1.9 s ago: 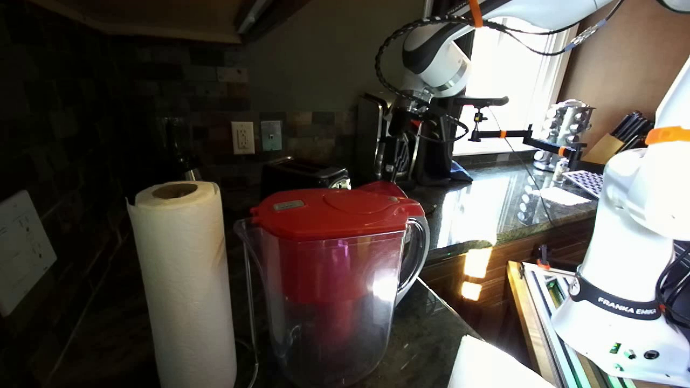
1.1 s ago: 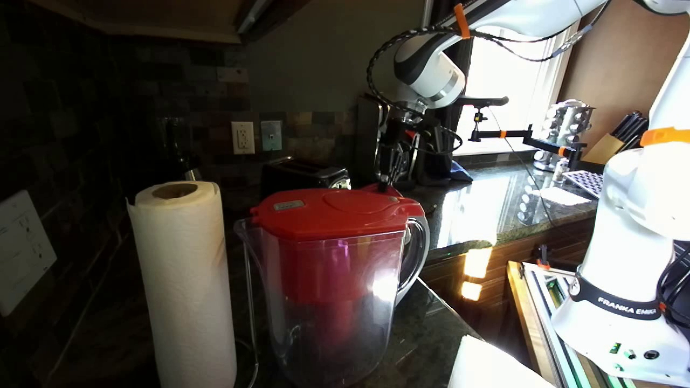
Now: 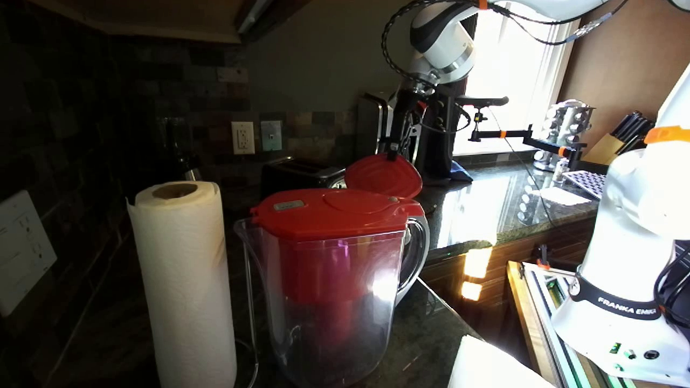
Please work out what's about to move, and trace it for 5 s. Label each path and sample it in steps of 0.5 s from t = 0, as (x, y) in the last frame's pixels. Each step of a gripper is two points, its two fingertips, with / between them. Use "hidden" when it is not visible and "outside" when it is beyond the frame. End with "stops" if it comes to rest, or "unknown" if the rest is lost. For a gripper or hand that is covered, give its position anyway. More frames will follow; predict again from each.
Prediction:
red container lid: (383, 179) (387, 167) (399, 167) (403, 167) (404, 181) (404, 193) (400, 200) hidden hidden hidden hidden
gripper: (393, 164)/(393, 161) (402, 152)/(401, 150) (418, 154)/(416, 151) (425, 155)/(422, 153) (425, 170)/(422, 168) (425, 182)/(422, 180) (421, 187)/(417, 185) (417, 195)/(411, 192) (425, 192)/(406, 184) (433, 181)/(412, 180) (432, 181)/(418, 186)

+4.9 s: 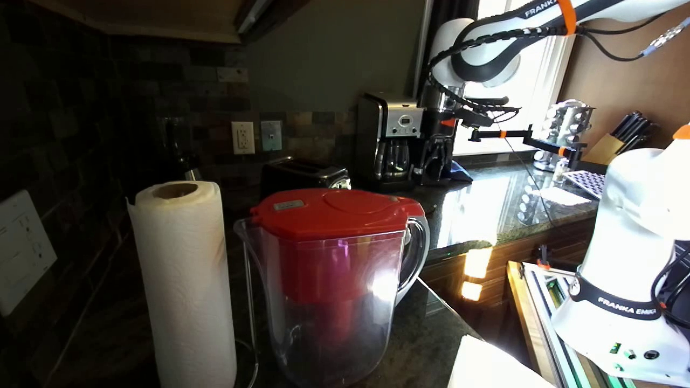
gripper: (434, 180)/(419, 184) (413, 194)/(406, 204) (390, 203)/(380, 216) (386, 214)/(374, 228) (384, 223)/(370, 237) (383, 230)/(368, 245) (381, 233)/(365, 247) (376, 239)/(368, 246) (371, 238)/(369, 240) (368, 232)/(366, 233) (364, 218)/(363, 219)

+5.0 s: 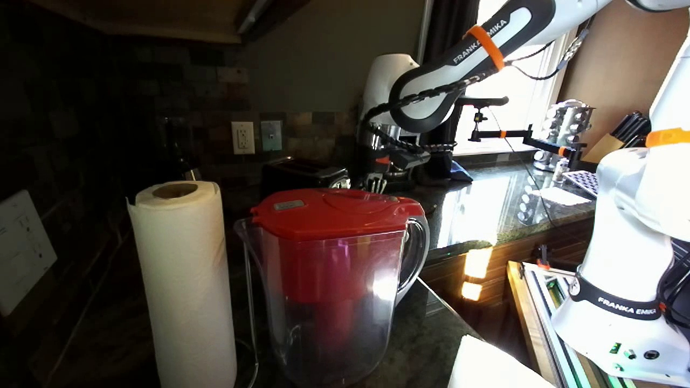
clear bag of colorful candy: hidden (377, 202) (401, 185) (428, 185) (435, 196) (438, 209) (441, 221) stops
gripper: (364, 218)/(363, 219) (373, 197)/(372, 197) (399, 174)/(397, 174) (426, 174)/(425, 174) (440, 188)/(440, 189) (441, 202)/(441, 203) (438, 205)/(435, 210) (423, 185)/(419, 195) (418, 183)/(413, 192) (412, 189)/(409, 198) (405, 198)/(400, 206)

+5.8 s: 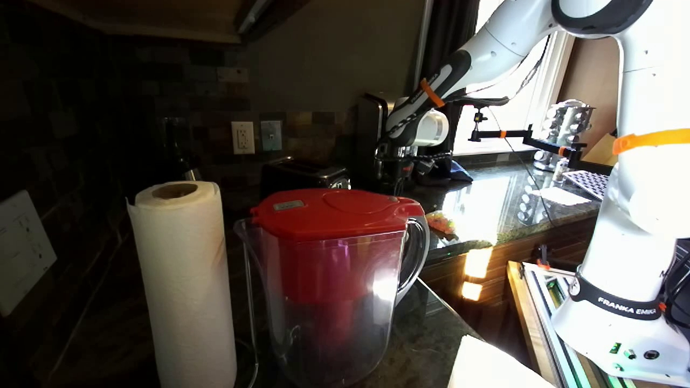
gripper: (395, 208)/(391, 213) (392, 207)/(387, 214) (389, 209)/(388, 211) (388, 209)/(388, 210) (389, 204)/(389, 205) (399, 198)/(399, 199) (414, 191)/(414, 192) (418, 191)/(418, 191) (411, 195)/(410, 196) (399, 200)/(397, 201) (394, 212)/(392, 212)

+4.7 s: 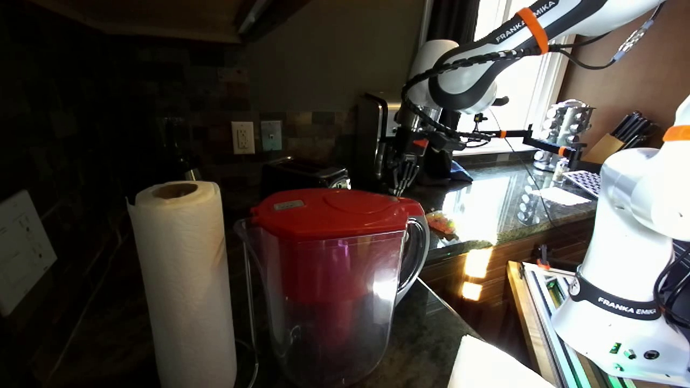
gripper: (394, 201)/(392, 202) (394, 215)/(392, 215) (396, 218)/(393, 218) (397, 216)/(395, 216) (400, 218)/(398, 218) (401, 218)/(398, 219) (410, 216)/(391, 219) (414, 206)/(390, 210) (411, 188)/(399, 194) (406, 173)/(403, 180) (405, 170)/(405, 177)

